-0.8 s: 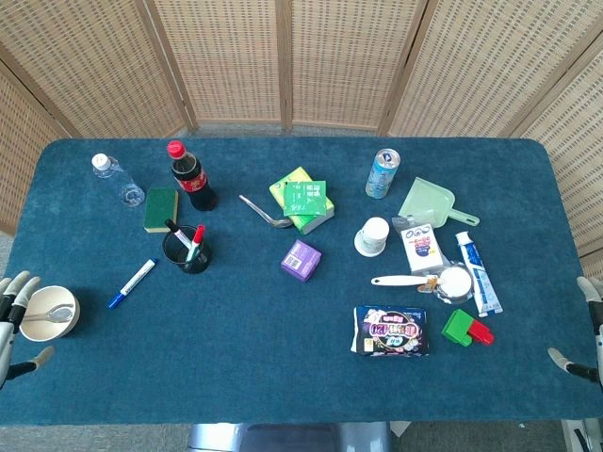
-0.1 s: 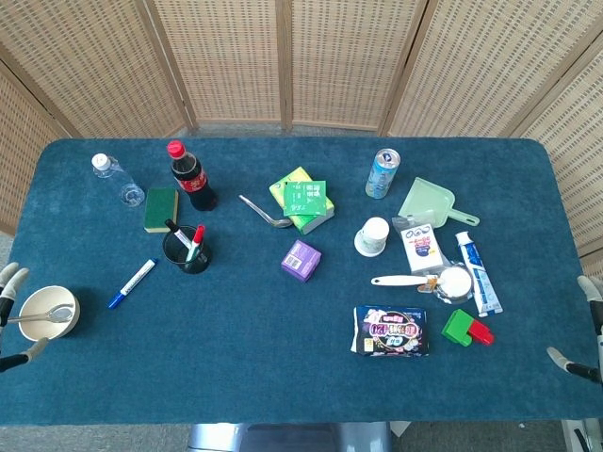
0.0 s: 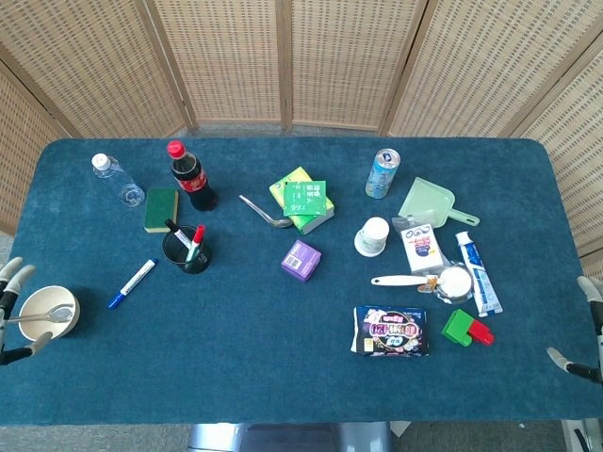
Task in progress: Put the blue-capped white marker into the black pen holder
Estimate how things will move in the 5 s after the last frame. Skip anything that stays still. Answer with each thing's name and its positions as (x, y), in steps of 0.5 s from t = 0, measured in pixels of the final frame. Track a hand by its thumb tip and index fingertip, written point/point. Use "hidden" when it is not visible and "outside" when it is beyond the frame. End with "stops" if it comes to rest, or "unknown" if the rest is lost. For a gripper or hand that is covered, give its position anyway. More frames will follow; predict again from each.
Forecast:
left robot hand: (50, 334)/(34, 267) (63, 304)/(58, 271) (87, 285)/(84, 262) (113, 279)/(112, 258) (132, 282)/(132, 262) (147, 287)/(148, 267) (169, 293)/(169, 273) (171, 297)/(172, 276) (160, 293)/(161, 274) stops
right robot hand: (548, 348)/(579, 277) (544, 348)/(571, 278) (540, 349)/(566, 278) (539, 349)/(566, 278) (542, 347)/(571, 277) (544, 347)/(575, 276) (547, 346)/(580, 275) (549, 346)/(582, 275) (547, 347)/(579, 276) stops

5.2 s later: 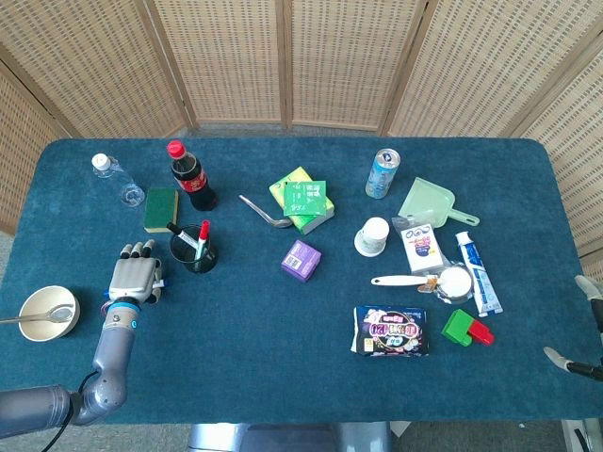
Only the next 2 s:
blue-capped white marker: (137, 291) (144, 282) (159, 275) (169, 253) (181, 245)
left robot hand: (158, 289)/(159, 278) (166, 283)/(168, 270) (169, 279)/(172, 265) (173, 252)/(175, 239) (184, 243)/(187, 229)

